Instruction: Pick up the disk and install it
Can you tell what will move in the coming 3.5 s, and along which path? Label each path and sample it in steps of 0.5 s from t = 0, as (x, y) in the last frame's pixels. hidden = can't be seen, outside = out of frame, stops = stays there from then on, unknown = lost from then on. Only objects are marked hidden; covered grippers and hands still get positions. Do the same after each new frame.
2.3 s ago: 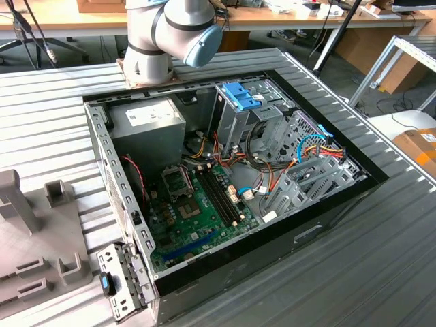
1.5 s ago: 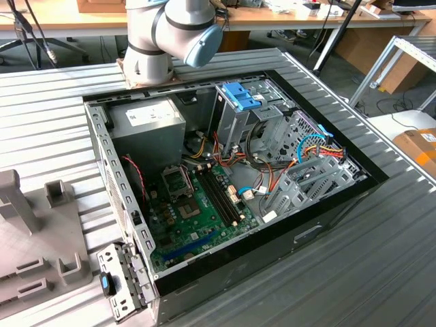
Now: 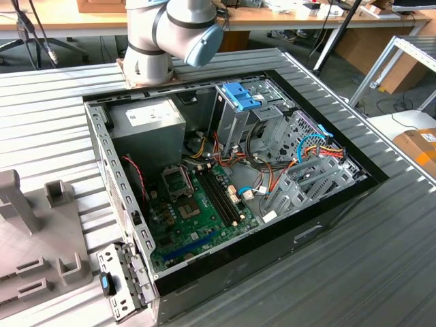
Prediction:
hard disk in blue caddy: hidden (1, 106) (3, 97) (8, 83) (14, 75) (20, 67) (26, 59) (30, 55)

